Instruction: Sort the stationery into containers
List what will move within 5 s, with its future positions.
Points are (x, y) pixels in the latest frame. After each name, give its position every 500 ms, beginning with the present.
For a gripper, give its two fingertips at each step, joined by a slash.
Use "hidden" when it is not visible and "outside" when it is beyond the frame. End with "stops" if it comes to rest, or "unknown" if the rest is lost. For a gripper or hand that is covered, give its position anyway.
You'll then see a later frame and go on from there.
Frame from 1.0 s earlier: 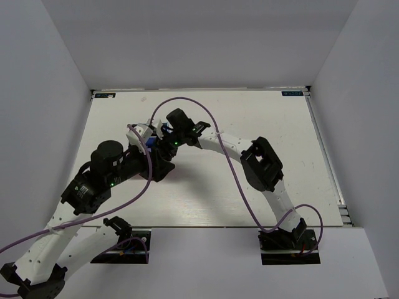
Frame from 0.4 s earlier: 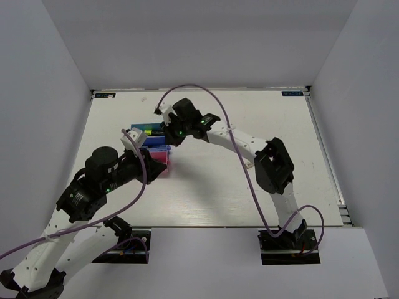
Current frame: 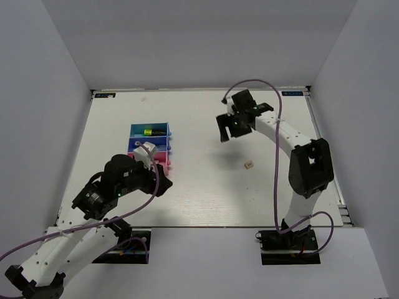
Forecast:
small beige eraser: (249, 165) (249, 165) (250, 164) (251, 164) (249, 165) (222, 162) (179, 146) hidden hidden (156, 166) (156, 166)
robot's left gripper: (158, 175)/(172, 182) (156, 180)/(170, 188) (154, 181)/(169, 189) (154, 181)/(169, 189) (153, 179)/(168, 188) (150, 171)/(165, 180) (147, 165)/(163, 175) (147, 165)/(163, 174) (145, 167)/(161, 176) (145, 170)/(157, 176) (146, 177)/(163, 185)
robot's right gripper: (222, 142)/(236, 137) (241, 163)/(253, 156) (246, 165)/(255, 160) (246, 165)/(252, 162) (246, 165)/(250, 163) (222, 151)/(226, 149) (164, 156)/(167, 152) (155, 162)/(157, 158) (155, 165)/(160, 157) (155, 152)/(155, 151) (199, 140)/(203, 134)

